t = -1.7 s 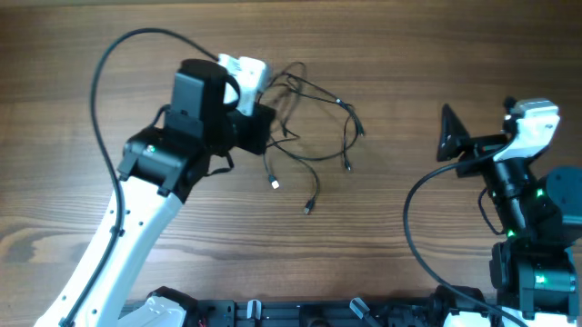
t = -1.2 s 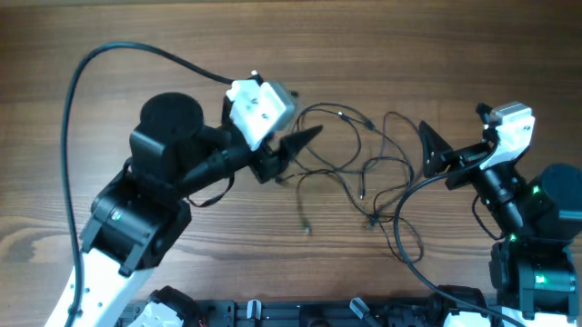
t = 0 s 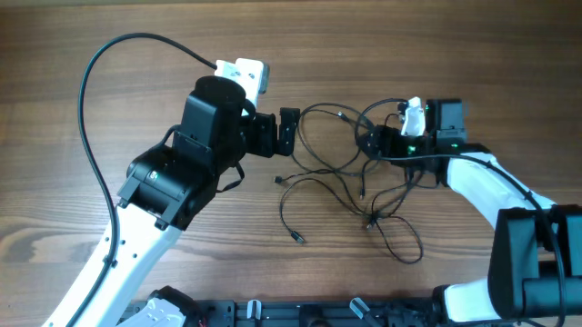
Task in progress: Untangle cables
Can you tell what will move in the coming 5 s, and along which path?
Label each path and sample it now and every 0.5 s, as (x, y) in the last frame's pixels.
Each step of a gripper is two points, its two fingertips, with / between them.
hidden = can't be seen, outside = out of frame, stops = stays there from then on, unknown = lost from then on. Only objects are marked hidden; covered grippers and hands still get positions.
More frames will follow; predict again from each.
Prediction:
black cable: (366, 155) (364, 121) (362, 86) (430, 56) (437, 83) (527, 95) (573, 194) stops
robot's right gripper: (359, 140)/(384, 149) (370, 130)/(370, 130) (369, 50)/(369, 50) outside (451, 23)/(451, 23) outside outside outside outside (489, 76)/(527, 95) (394, 93)/(431, 87)

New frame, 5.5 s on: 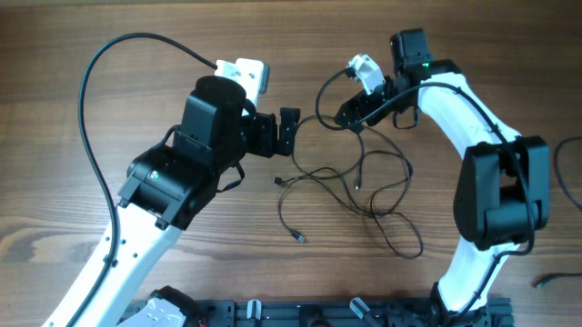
long black USB cable: (344, 171) (344, 171) (352, 166) (359, 162) (378, 148) (437, 108) (474, 112) (511, 116) (535, 132) (542, 114) (534, 119)
thin black cable: (368, 197) (368, 197) (368, 196) (368, 195) (366, 183) (360, 136) stops
robot's right gripper: (337, 120)/(362, 101) (322, 126)/(339, 98) (319, 128)/(329, 110) (327, 116)/(328, 115) outside outside outside outside outside outside outside

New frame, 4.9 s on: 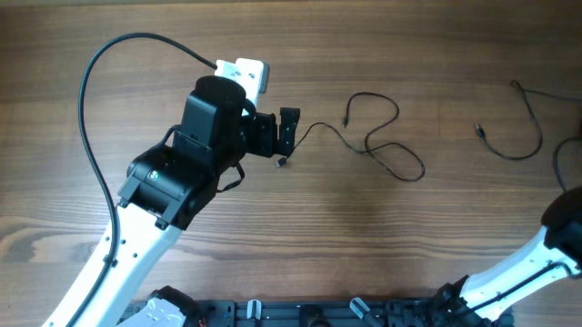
long black USB cable: (537, 120) (526, 114) stops
thin black cable: (364, 137) (364, 137) (364, 137) (364, 137) (364, 138) (364, 140) (364, 139) (364, 138) (365, 140) (365, 141) (372, 119)
robot's right gripper: outside outside (482, 65)/(518, 83) (361, 122)/(391, 110) (356, 155)/(384, 142) (365, 154)/(381, 138) (373, 153)/(384, 135) (372, 148)/(380, 133) (377, 152)/(386, 132) (371, 177)/(386, 143) (382, 155)/(382, 155)

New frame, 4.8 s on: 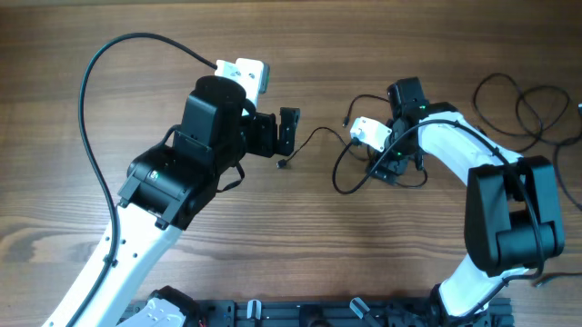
thin black cable: (366, 142) (379, 94) (479, 65) (476, 62) (465, 61) (455, 59) stops
robot's left gripper: (246, 101)/(297, 113) (246, 101)/(297, 113) (246, 101)/(297, 113) (246, 101)/(297, 113) (246, 101)/(297, 113) (246, 101)/(297, 113) (246, 101)/(297, 113) (246, 101)/(297, 113) (229, 154)/(275, 164) (211, 160)/(254, 169) (192, 166)/(236, 176)
robot's right gripper: (373, 175)/(388, 144) (389, 110)/(389, 110) (504, 25)/(504, 25) (485, 23)/(485, 23) (427, 63)/(468, 70) (445, 68)/(499, 71) (424, 79)/(473, 80) stops

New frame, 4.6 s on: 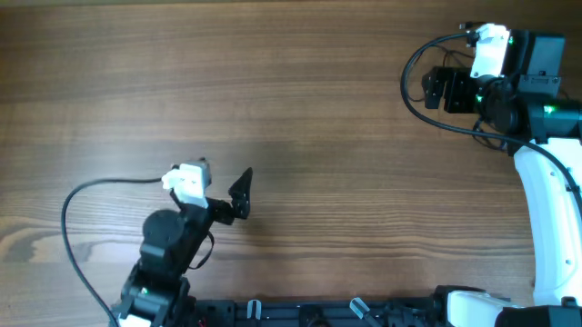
robot's left gripper: (206, 160)/(249, 169) (189, 173)/(232, 181) (171, 172)/(216, 176) stops
robot's right gripper: (424, 80)/(473, 81) (424, 80)/(473, 81) (424, 80)/(473, 81) (424, 80)/(473, 81) (424, 80)/(473, 81) (424, 80)/(473, 81) (424, 80)/(473, 81) (424, 76)/(473, 77) (418, 113)/(465, 113) (422, 133)/(469, 130) (423, 151)/(471, 147)

